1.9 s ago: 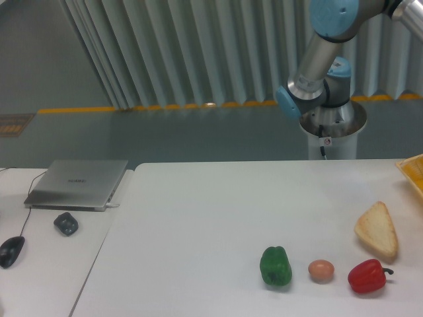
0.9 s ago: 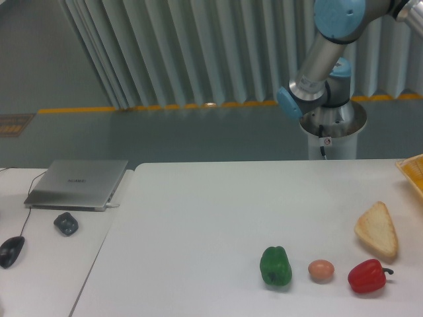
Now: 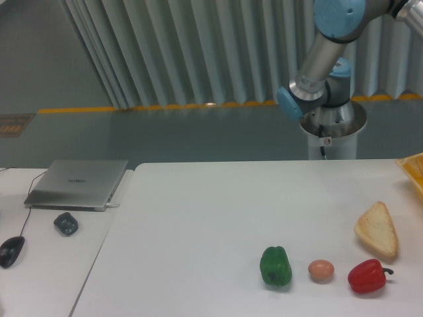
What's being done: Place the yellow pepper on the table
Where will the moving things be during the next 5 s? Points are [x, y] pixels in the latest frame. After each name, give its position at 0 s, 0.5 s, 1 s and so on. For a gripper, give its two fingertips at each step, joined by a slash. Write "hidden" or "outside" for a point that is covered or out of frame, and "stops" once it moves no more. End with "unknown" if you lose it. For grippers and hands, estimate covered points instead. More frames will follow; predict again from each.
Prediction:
yellow bell pepper: hidden hidden hidden [422, 203] [412, 219] [405, 242] [408, 261] [411, 273] [414, 282] stops
gripper: outside outside outside outside [421, 221]/[412, 208] [418, 246]/[403, 235] outside/[408, 253] outside/[404, 247] outside/[405, 242] outside/[421, 226] outside

